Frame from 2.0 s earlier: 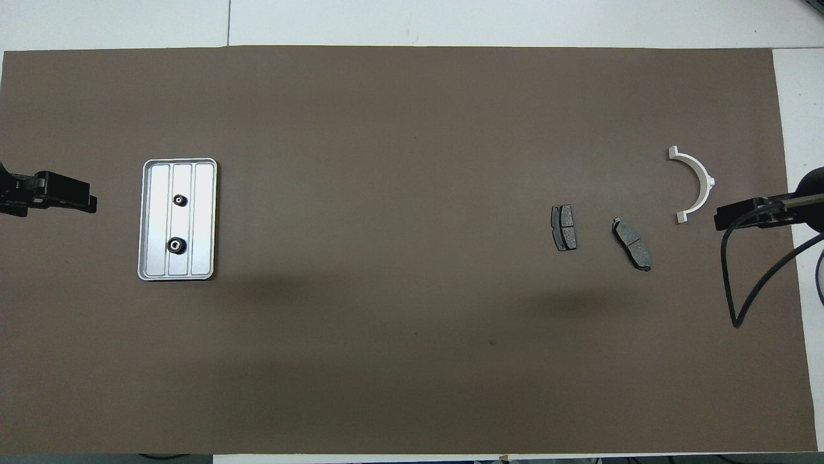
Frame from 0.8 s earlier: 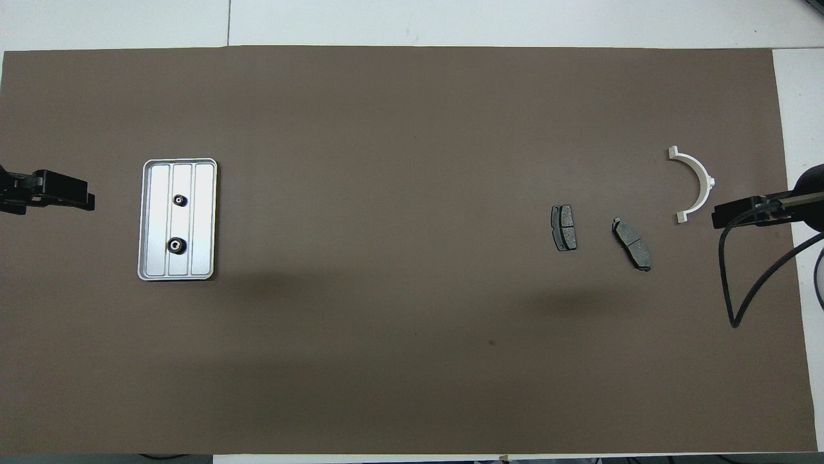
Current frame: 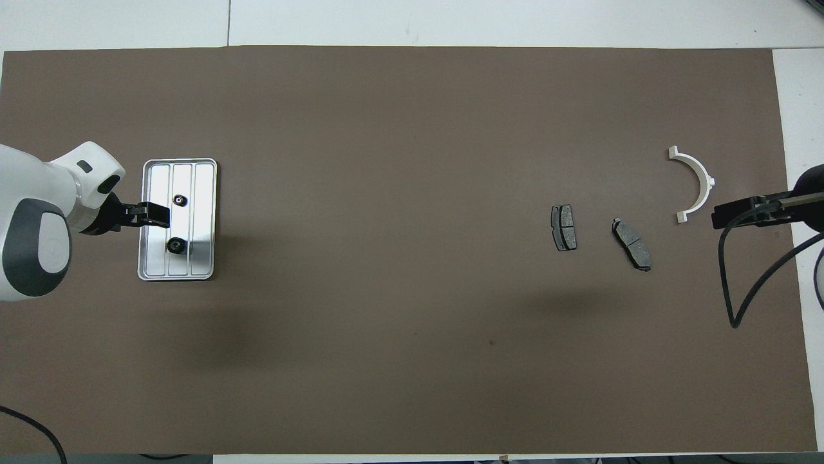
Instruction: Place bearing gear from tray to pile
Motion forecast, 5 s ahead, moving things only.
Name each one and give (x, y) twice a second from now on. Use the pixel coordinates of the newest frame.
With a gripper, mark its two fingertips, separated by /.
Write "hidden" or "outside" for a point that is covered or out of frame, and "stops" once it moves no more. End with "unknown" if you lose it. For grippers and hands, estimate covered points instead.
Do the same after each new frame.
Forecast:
larger black bearing gear: (176, 245) (176, 245) (176, 245) (176, 245) (176, 245) (209, 228) (282, 206) hidden hidden hidden hidden
robot's left gripper: (163, 220)/(115, 224) (179, 233)/(146, 236) (180, 238)/(152, 241) (182, 240)/(154, 243) (178, 241)/(162, 243) (204, 217)/(187, 221) (325, 201)/(309, 210) (405, 198)/(392, 207) (415, 208)/(402, 218) stops

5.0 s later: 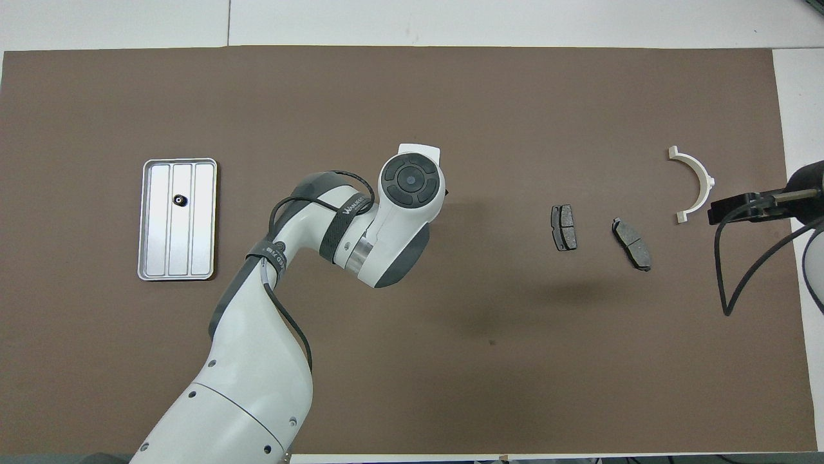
robot's left gripper: (420, 209)/(407, 219) (425, 201)/(397, 224) (361, 170)/(319, 197) (249, 179)/(205, 193) (195, 183)/(160, 189) (177, 191)/(148, 195) (181, 193)/(156, 196) (186, 193)/(162, 197) (188, 196)/(165, 200) (186, 196)/(175, 198) (187, 191)/(176, 194)
robot's right gripper: (777, 211)/(714, 217) (758, 205)/(696, 212) (736, 199)/(677, 206) (577, 183)/(520, 183) (464, 225)/(413, 222) (443, 219)/(397, 214) (443, 217)/(399, 212) (437, 225)/(393, 221) (441, 223)/(398, 219) (428, 222)/(411, 220) (449, 211)/(432, 210)

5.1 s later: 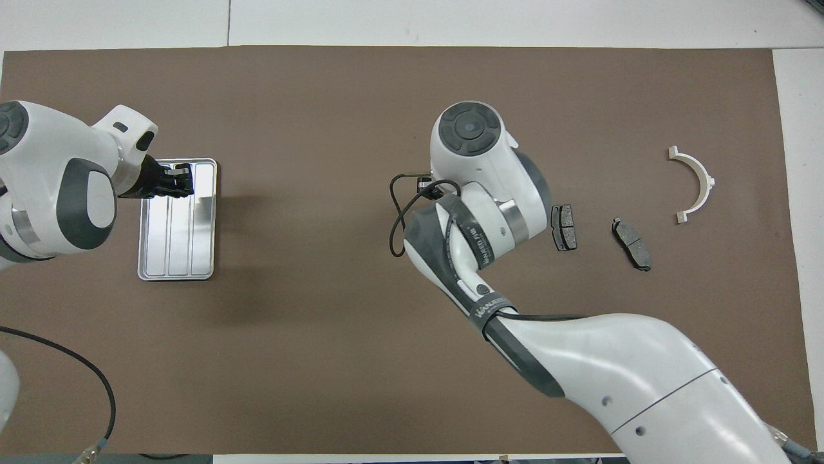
smaller black bearing gear: (179, 192) (285, 194) hidden hidden hidden hidden (413, 220) hidden hidden hidden hidden
robot's left gripper: (188, 187)/(177, 191) (290, 182)/(279, 188) (405, 207)/(394, 214) (420, 214)/(411, 220) (417, 214)/(408, 221) (422, 211)/(402, 224) (372, 166)/(333, 194) (237, 166)/(179, 188) (120, 183)/(56, 197) (106, 197)/(41, 209) (90, 193)/(25, 208)
robot's right gripper: (463, 200)/(446, 199) (606, 149)/(588, 151) (651, 166)/(634, 169) (641, 182)/(625, 184) (640, 187)/(623, 191) (654, 179)/(611, 187) (604, 174)/(558, 178) (484, 224)/(435, 223) (459, 224)/(412, 221) (438, 212)/(393, 209) (438, 215)/(394, 212)

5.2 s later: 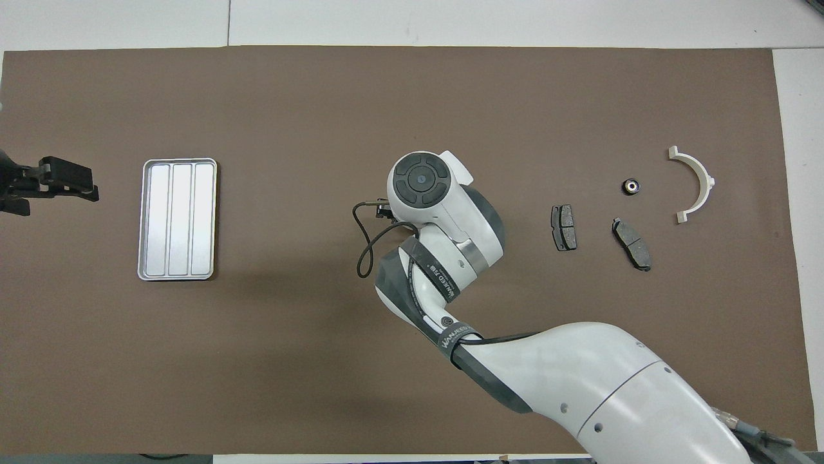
robot's left gripper: (89, 193)/(24, 207) (88, 190)/(22, 204) (89, 190)/(24, 204) (91, 190)/(26, 204) (100, 195)/(33, 208) stops
robot's right gripper: (438, 217)/(395, 214) (435, 219)/(397, 216) (426, 219)/(415, 218) (488, 175)/(475, 175) (591, 156)/(579, 158) (589, 181)/(578, 183) (589, 185)/(578, 188) (611, 173)/(570, 180) (709, 148)/(643, 154) (791, 190)/(715, 196) (781, 208)/(708, 205)

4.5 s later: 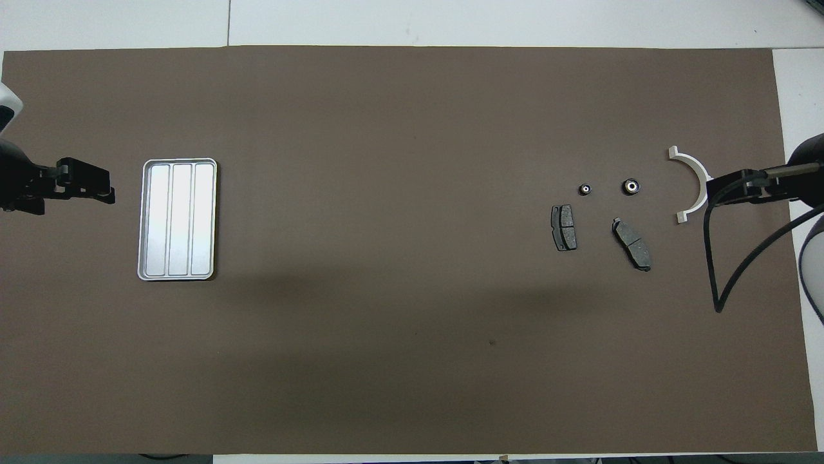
robot's right gripper: (789, 192)/(714, 198) (781, 208)/(709, 205) (766, 208)/(698, 204) (751, 211)/(685, 206) (754, 214)/(690, 208) (755, 216)/(692, 211) (737, 217)/(674, 215) (733, 217)/(670, 215) (730, 217)/(667, 216) (738, 217)/(675, 215) (740, 220)/(678, 217)

